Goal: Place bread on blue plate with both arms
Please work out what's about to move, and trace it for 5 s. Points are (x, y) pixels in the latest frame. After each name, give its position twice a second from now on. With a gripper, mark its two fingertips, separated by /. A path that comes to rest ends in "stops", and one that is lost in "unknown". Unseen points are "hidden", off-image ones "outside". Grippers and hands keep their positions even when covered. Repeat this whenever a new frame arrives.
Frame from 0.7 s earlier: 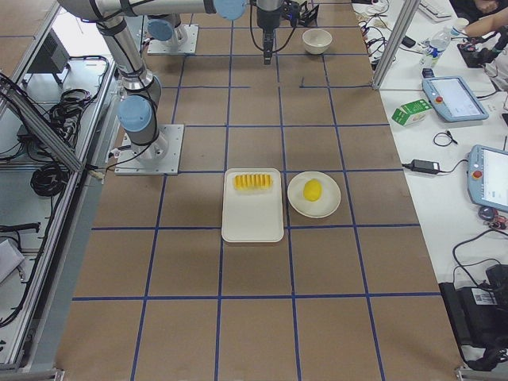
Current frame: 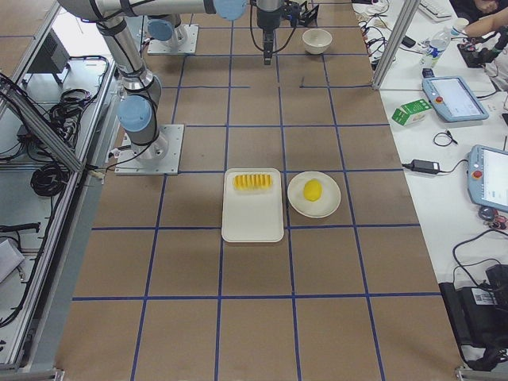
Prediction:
ridged yellow bread: (252, 181) (252, 181) (252, 181) (252, 181) (252, 181) (252, 181) (252, 181) (252, 181) (256, 175) (266, 156) (274, 131)
right gripper: (268, 64)/(268, 61) (267, 93)/(267, 89) (267, 122)/(267, 118) (267, 151)/(267, 146) (264, 166)/(264, 160) (260, 181)/(260, 173) (259, 187)/(259, 180) (259, 185)/(259, 179) (262, 178)/(262, 173) (273, 158)/(273, 153) (279, 133)/(280, 128)

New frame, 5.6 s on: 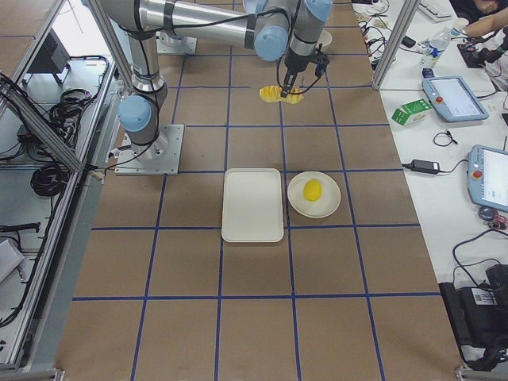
ridged yellow bread: (281, 94) (281, 79) (281, 69) (280, 72) (277, 75) (272, 79) stops
blue plate: (257, 5) (268, 49) (274, 78) (274, 81) stops
right gripper: (284, 97)/(285, 92) (284, 81)/(285, 76) (284, 72)/(285, 67) (283, 74)/(284, 70) (280, 77)/(281, 73) (276, 80)/(276, 76) (272, 83)/(273, 77) (271, 82)/(272, 75) (270, 76)/(270, 70) (268, 70)/(268, 65) (268, 66)/(268, 62)

